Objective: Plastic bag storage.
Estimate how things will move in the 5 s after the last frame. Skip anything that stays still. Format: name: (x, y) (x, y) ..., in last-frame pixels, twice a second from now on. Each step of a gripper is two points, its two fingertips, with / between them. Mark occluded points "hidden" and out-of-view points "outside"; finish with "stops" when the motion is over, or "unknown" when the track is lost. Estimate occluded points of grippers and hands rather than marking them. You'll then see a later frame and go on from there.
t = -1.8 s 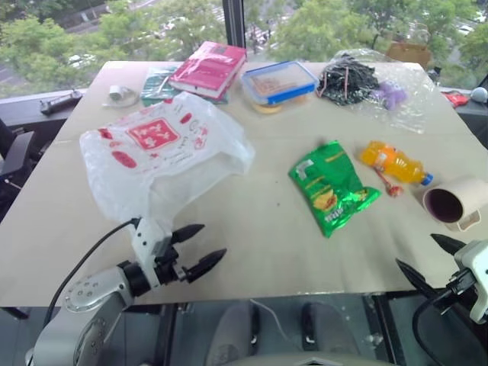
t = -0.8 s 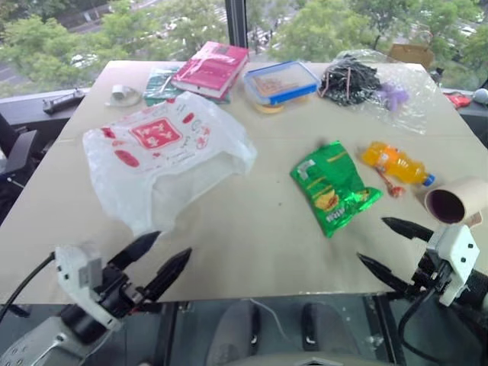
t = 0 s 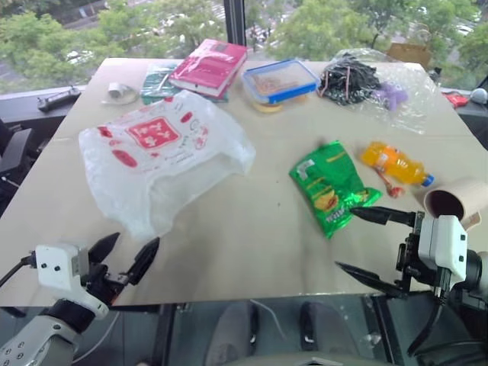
white plastic bag with red print: (163, 156) (165, 155) (179, 153) (186, 162) (180, 167) (177, 163) (177, 160) (182, 160) (183, 164) stops
left gripper: (120, 233)/(160, 237) (167, 219)/(181, 220) (230, 204)/(233, 206) (233, 227)/(236, 230) (175, 236)/(204, 240) (185, 224)/(208, 221) (195, 195)/(206, 191) (213, 187)/(218, 186) (200, 215)/(212, 219) (156, 244)/(179, 256) (158, 219)/(182, 238)
right gripper: (335, 262)/(349, 209) (338, 260)/(354, 210) (344, 245)/(364, 203) (335, 242)/(358, 206) (329, 238)/(349, 201) (322, 232)/(340, 195) (321, 231)/(339, 195) (321, 230)/(341, 196) (314, 226)/(335, 194) (312, 226)/(331, 193) (319, 227)/(337, 192)

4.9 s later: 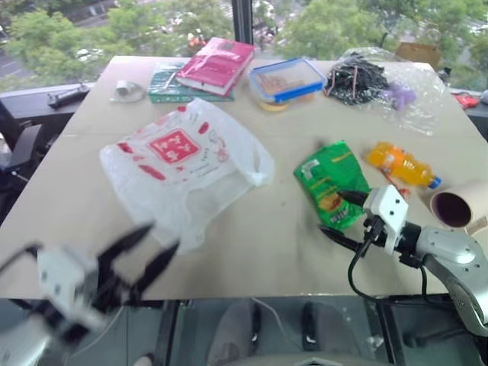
white plastic bag with red print: (185, 167) (182, 168) (180, 169) (177, 166) (199, 159) (205, 157) (205, 157) (202, 157) (201, 155) (207, 157) (211, 159)
green chip bag: (335, 185) (334, 185) (332, 185) (332, 185) (332, 185) (327, 180) (323, 173) (319, 171) (294, 184) (274, 175) (266, 163)
left gripper: (155, 223)/(180, 242) (171, 207)/(192, 222) (187, 191)/(204, 202) (191, 187)/(200, 194) (201, 136)/(203, 139) (205, 126)/(207, 129) (205, 125)/(207, 128) (202, 122)/(204, 125) (204, 119)/(207, 122) (220, 125)/(222, 128) (231, 140)/(233, 143)
right gripper: (318, 226)/(336, 192) (322, 232)/(340, 194) (326, 238)/(344, 195) (329, 236)/(348, 194) (335, 224)/(362, 197) (331, 202)/(347, 189) (326, 184)/(329, 181) (331, 186)/(334, 183) (315, 196)/(317, 193) (294, 184)/(296, 181) (276, 168)/(278, 165)

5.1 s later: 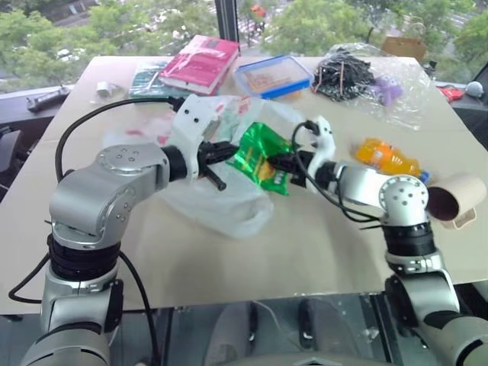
white plastic bag with red print: (211, 160) (223, 164) (224, 162) (224, 161) (223, 161) (223, 161) (224, 161) (225, 159) (221, 158) stops
green chip bag: (259, 156) (238, 150) (233, 149) (231, 148) (231, 148) (231, 148) (232, 148) (233, 148) (230, 148) stops
orange soda bottle: (390, 161) (390, 161) (390, 161) (390, 161) (390, 161) (392, 157) (357, 150) (295, 148) (255, 159) (223, 165) (212, 168)
left gripper: (236, 145)/(239, 149) (244, 146)/(246, 150) (242, 144)/(245, 147) (242, 135)/(244, 138) (245, 127)/(247, 130) (245, 126)/(246, 129) (243, 124)/(244, 127) (244, 119)/(246, 122) (243, 115)/(245, 118) (245, 119)/(246, 123) (233, 120)/(235, 124)
right gripper: (266, 160)/(268, 157) (239, 158)/(244, 153) (242, 145)/(260, 139) (276, 144)/(303, 128) (350, 160)/(372, 138) (381, 165)/(398, 145) (344, 161)/(361, 137) (288, 164)/(306, 136) (246, 172)/(262, 149) (220, 177)/(233, 154) (206, 178)/(226, 149)

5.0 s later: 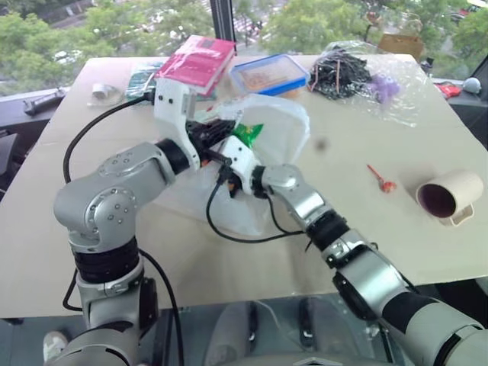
red lollipop: (384, 181) hidden (384, 181) (388, 182) (348, 178) (265, 147) (274, 161) (279, 169) (279, 170) (280, 170) hidden
beige mug: (452, 198) (452, 198) (452, 198) (452, 198) (452, 198) (452, 198) hidden hidden (458, 201) (459, 197) (366, 169)
left gripper: (233, 120)/(235, 124) (238, 127)/(240, 130) (242, 124)/(244, 127) (241, 120)/(243, 123) (240, 120)/(242, 124) (246, 116)/(247, 119) (246, 120)/(247, 123) (249, 124)/(250, 127) (250, 125)/(252, 128) (247, 124)/(249, 127) (244, 119)/(246, 122)
right gripper: (206, 178)/(226, 149) (269, 159)/(293, 131) (346, 185)/(369, 165) (380, 190)/(390, 180) (347, 188)/(355, 179) (266, 155)/(271, 147) (303, 159)/(324, 138) (386, 200)/(417, 177) (447, 238)/(473, 219) (446, 229)/(459, 217) (357, 200)/(362, 194)

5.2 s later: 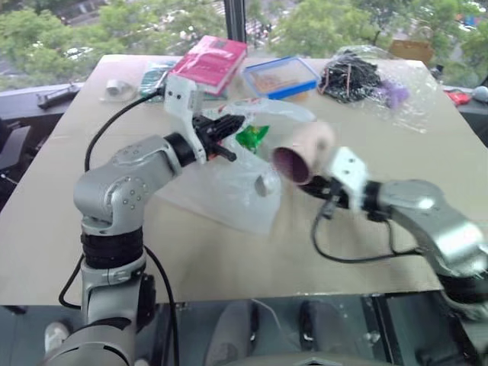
white plastic bag with red print: (223, 162) (220, 163) (219, 163) (219, 163) (218, 162) (215, 163) stops
orange soda bottle: (207, 164) (204, 163) (201, 163) (198, 162) (197, 162) (197, 162) (197, 162) (197, 162) hidden hidden hidden
red lollipop: hidden hidden hidden hidden (265, 173) (265, 173) (265, 173) (265, 173) (262, 169) (258, 164) (256, 161)
beige mug: (304, 153) (258, 144) (244, 153) (230, 161) (220, 166) (213, 165) stops
left gripper: (243, 116)/(245, 119) (244, 124)/(246, 127) (245, 125)/(247, 128) (247, 126)/(248, 130) (245, 127)/(247, 130) (238, 127)/(240, 130) (237, 126)/(239, 129) (236, 126)/(238, 129) (226, 150)/(229, 158) (216, 175)/(219, 187) (233, 204)/(241, 221)
right gripper: (297, 186)/(303, 180) (255, 172)/(260, 167) (248, 174)/(255, 161) (241, 176)/(251, 156) (242, 172)/(258, 141) (269, 149)/(289, 115) (278, 141)/(299, 114) (285, 141)/(310, 117) (292, 135)/(309, 120) (299, 130)/(307, 122) (303, 126)/(306, 123)

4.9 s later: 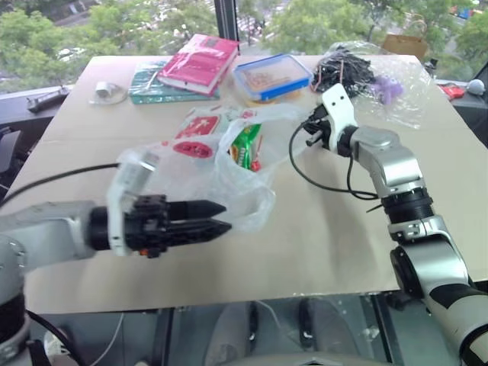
white plastic bag with red print: (213, 164) (212, 161) (212, 161) (210, 161) (209, 166) (207, 170) (206, 170) (207, 169) (210, 157) (289, 61) (346, 83)
green chip bag: (227, 146) (227, 146) (227, 146) (225, 146) (224, 147) (222, 147) (221, 147) (222, 146) (226, 146) (345, 75) (391, 105)
orange soda bottle: hidden hidden hidden hidden hidden hidden hidden hidden hidden (294, 99) (312, 127)
red lollipop: (256, 161) (255, 159) (253, 158) (255, 156) (253, 155) (252, 155) (251, 156) (252, 156) (253, 155) (351, 72) hidden
beige mug: (213, 165) (213, 165) (213, 165) (213, 165) (213, 165) (213, 165) (213, 164) (213, 162) (215, 158) (289, 80) (320, 108)
left gripper: (226, 208)/(233, 226) (260, 188)/(277, 199) (265, 191)/(281, 201) (225, 195)/(249, 209) (244, 182)/(266, 197) (212, 206)/(233, 221) (222, 211)/(242, 225) (240, 205)/(250, 213) (255, 171)/(258, 174) outside (273, 33)/(276, 36)
right gripper: (303, 127)/(306, 124) (304, 126)/(307, 123) (305, 124)/(308, 121) (301, 124)/(304, 120) (293, 127)/(296, 124) (286, 129)/(289, 126) (282, 131)/(285, 128) (286, 132)/(289, 129) (290, 128)/(293, 125) outside (477, 6)/(480, 3)

